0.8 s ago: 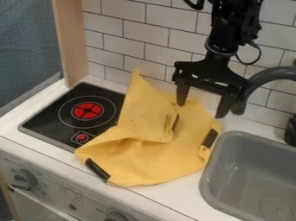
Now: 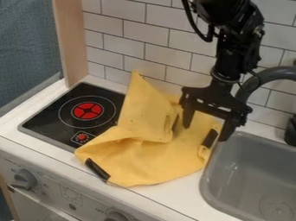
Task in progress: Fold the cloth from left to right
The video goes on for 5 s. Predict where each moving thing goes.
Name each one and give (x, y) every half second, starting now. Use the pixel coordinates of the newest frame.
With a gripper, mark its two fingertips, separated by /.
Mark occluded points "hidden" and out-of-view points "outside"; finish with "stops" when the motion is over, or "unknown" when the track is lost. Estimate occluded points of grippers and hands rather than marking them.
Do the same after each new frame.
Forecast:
yellow cloth: (152, 137) (152, 137) (152, 137) (152, 137) (152, 137) (148, 137) (140, 136) (133, 136) (127, 136) stops
black robot gripper: (186, 128)/(222, 141) (193, 141)/(227, 153) (191, 145)/(222, 155) (195, 147)/(212, 153) (199, 148)/(209, 152) (191, 140)/(199, 143) (170, 126)/(178, 128) (139, 118)/(147, 118) (115, 119)/(123, 120) (106, 122)/(129, 122) (101, 123)/(132, 123)

